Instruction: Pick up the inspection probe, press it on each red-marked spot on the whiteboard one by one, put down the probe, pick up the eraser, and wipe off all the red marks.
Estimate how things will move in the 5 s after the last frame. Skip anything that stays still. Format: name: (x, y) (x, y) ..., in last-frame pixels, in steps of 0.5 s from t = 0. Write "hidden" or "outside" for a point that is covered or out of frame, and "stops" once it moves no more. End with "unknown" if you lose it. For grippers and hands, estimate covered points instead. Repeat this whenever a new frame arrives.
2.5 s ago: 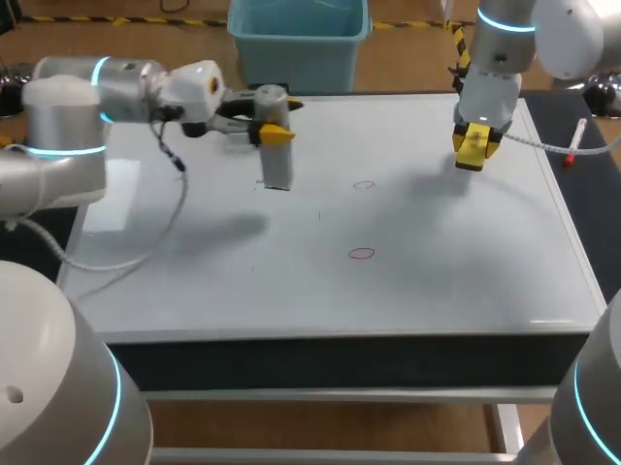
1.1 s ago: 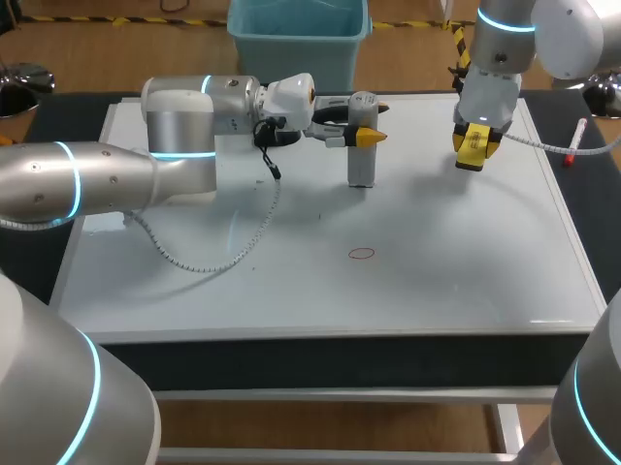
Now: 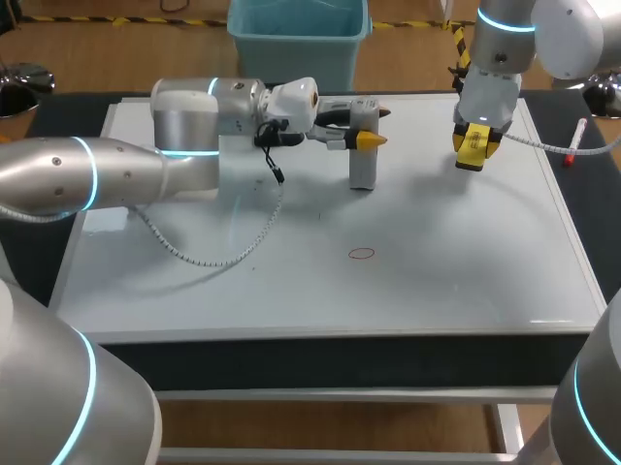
grey cylindrical inspection probe: (364, 143) (339, 135) (314, 126) (266, 121) (196, 127) (161, 140) (154, 143) stops
yellow whiteboard eraser: (474, 146) (474, 146) (474, 146) (474, 146) (474, 146) (474, 146) (456, 151) (411, 164) (366, 176) (350, 183) (360, 187)
robot's left gripper: (381, 124) (382, 124) (363, 109) (283, 98) (200, 106) (168, 117) stops
robot's right gripper: (475, 150) (475, 150) (475, 150) (474, 150) (475, 150) (475, 150) (457, 146) (392, 159) (357, 181) (349, 186) (358, 191)

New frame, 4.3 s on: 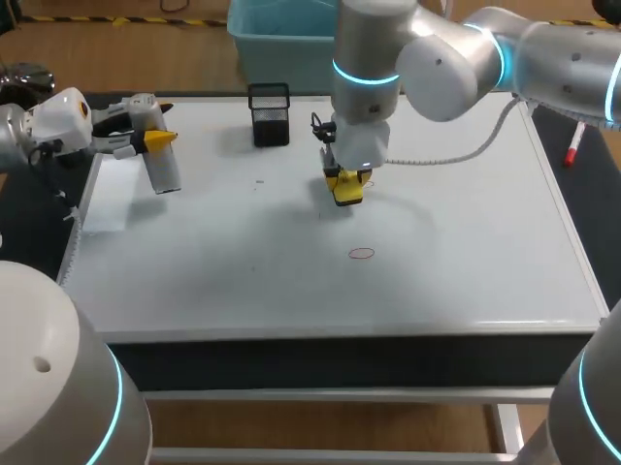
yellow whiteboard eraser: (347, 181) (353, 187) (371, 187) (391, 186) (397, 169) (373, 162) (359, 168) (359, 175) (364, 180) (383, 179) (408, 173)
robot's right gripper: (348, 184) (353, 189) (372, 191) (393, 190) (401, 172) (373, 162) (349, 173) (352, 182) (365, 184) (385, 184) (405, 179)

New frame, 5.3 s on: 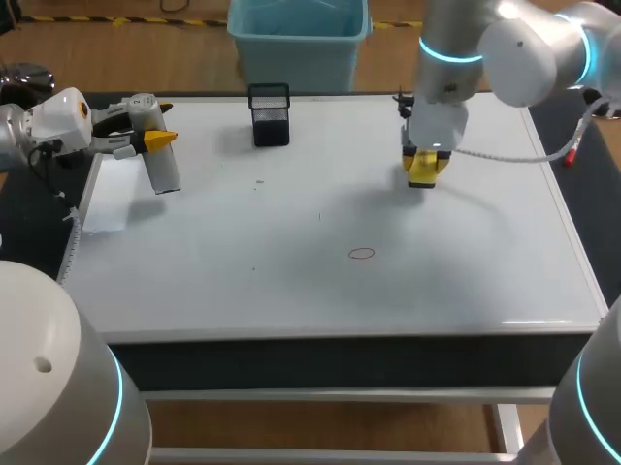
grey cylindrical inspection probe: (154, 143) (154, 143) (154, 143) (154, 143) (159, 147) (168, 152) (225, 176) (292, 192) (331, 199) (359, 206) (363, 208)
yellow whiteboard eraser: (424, 163) (465, 161) (483, 163) (501, 166) stops
robot's left gripper: (165, 118) (165, 118) (165, 118) (165, 118) (165, 118) (175, 127) (236, 157) (312, 179) (353, 184) (378, 189) (383, 191)
robot's right gripper: (425, 167) (465, 164) (490, 168) (503, 171) stops

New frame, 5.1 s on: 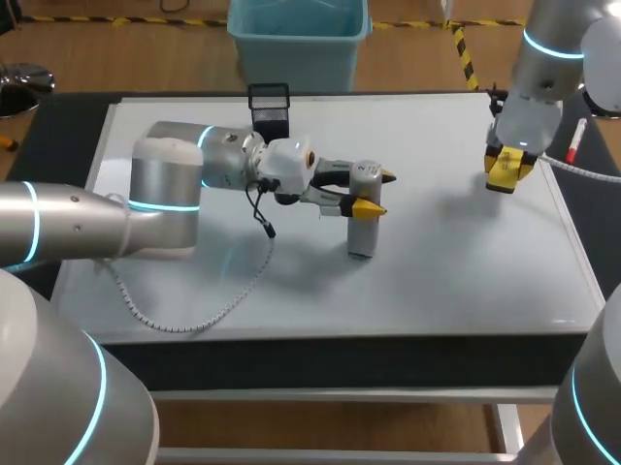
grey cylindrical inspection probe: (364, 208) (366, 208) (345, 197) (284, 169) (231, 151) (195, 145) (174, 141) stops
yellow whiteboard eraser: (506, 168) (506, 168) (506, 168) (506, 168) (506, 168) (506, 168) (493, 174) (461, 189) (429, 204) (399, 220) (368, 235)
robot's left gripper: (383, 191) (385, 191) (378, 184) (301, 151) (229, 124) (190, 120) (185, 121) stops
robot's right gripper: (506, 171) (506, 171) (506, 171) (506, 171) (506, 171) (506, 171) (506, 171) (479, 173) (430, 207) (381, 236) (355, 245)

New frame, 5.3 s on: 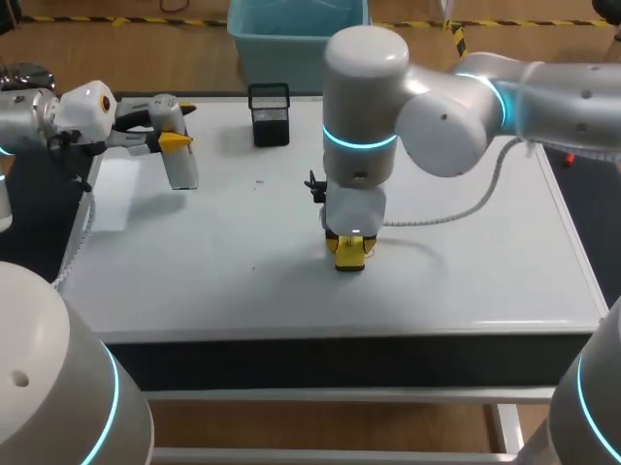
yellow whiteboard eraser: (350, 244) (352, 246) (362, 246) (385, 243) (406, 239) (422, 225) (425, 226) (426, 203) (413, 165) (401, 135) (394, 119)
robot's right gripper: (351, 249) (353, 251) (362, 250) (387, 248) (407, 244) (423, 228) (426, 229) (429, 207) (414, 167) (402, 135) (394, 120)

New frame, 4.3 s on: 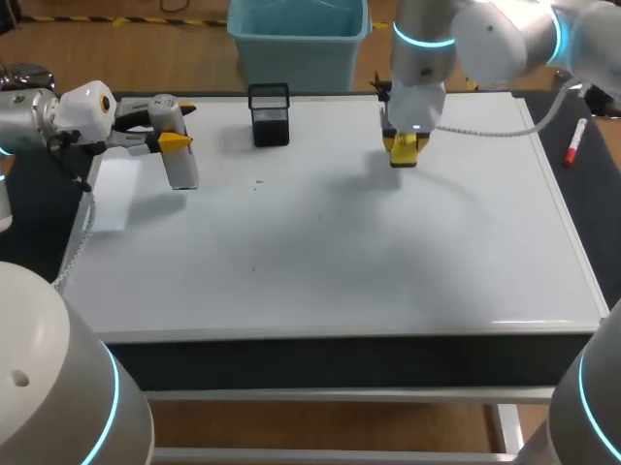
yellow whiteboard eraser: (404, 144) (397, 122) (389, 115) (388, 116) stops
robot's right gripper: (405, 146) (398, 124) (390, 118) (390, 118) (388, 117) (384, 115) (408, 103) (443, 77) (465, 56) (477, 53) (477, 54)

